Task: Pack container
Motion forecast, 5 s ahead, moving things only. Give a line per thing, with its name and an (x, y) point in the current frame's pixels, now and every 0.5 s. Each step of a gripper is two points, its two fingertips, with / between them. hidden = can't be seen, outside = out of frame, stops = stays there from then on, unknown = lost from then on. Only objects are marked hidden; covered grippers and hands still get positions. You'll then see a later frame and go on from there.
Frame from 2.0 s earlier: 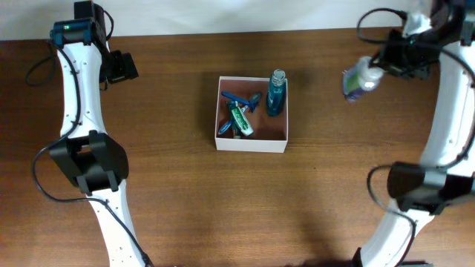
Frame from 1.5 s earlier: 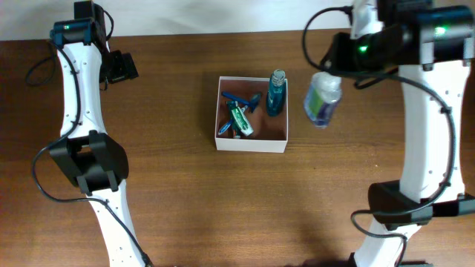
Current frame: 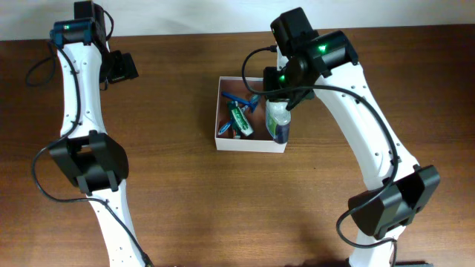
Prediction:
robot's right gripper: (269, 95)/(278, 95) (267, 92)/(276, 92) (267, 100)/(277, 99) (267, 104)/(276, 103) (266, 105)/(275, 105) (265, 110)/(274, 109) (265, 110)/(275, 109) (266, 110)/(277, 109) (262, 110)/(282, 108) (261, 93)/(290, 91) (285, 75)/(330, 71)

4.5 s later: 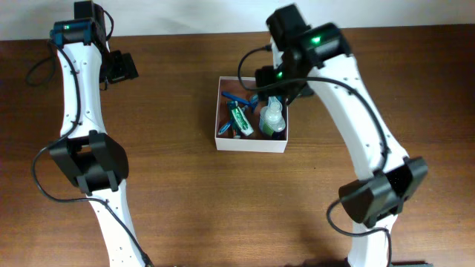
robot's right gripper: (261, 93)/(290, 91) (285, 75)/(330, 71) (309, 77)/(361, 73) (307, 77)/(358, 72) (346, 80)/(405, 78) (368, 85)/(425, 86) (365, 143)/(414, 142) (357, 172)/(404, 169) (347, 161)/(391, 158) (346, 153)/(389, 149) (343, 153)/(385, 149)

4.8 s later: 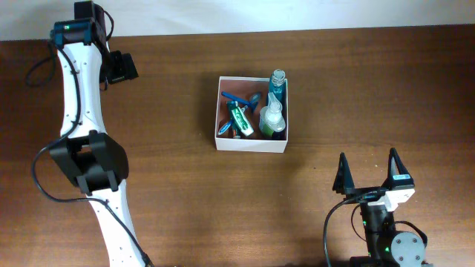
robot's left gripper: (96, 90)/(131, 79) (96, 90)/(131, 79) (96, 90)/(131, 79) (96, 90)/(131, 79) (96, 90)/(131, 79) (95, 90)/(130, 79) (78, 56)/(117, 50) (85, 99)/(126, 92) (94, 147)/(135, 140) (100, 163)/(142, 157) (97, 167)/(140, 161)
robot's right gripper: (343, 153)/(385, 150) (341, 153)/(383, 149) (332, 162)/(370, 159) stops

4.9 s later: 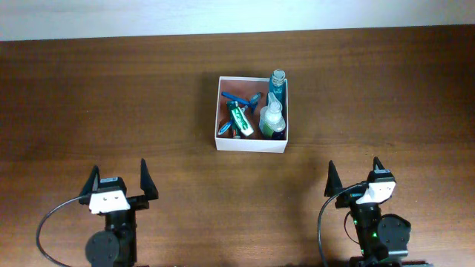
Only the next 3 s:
robot's left gripper: (99, 167)/(141, 161) (93, 168)/(137, 161) (97, 169)/(140, 162) (108, 175)/(148, 169) stops

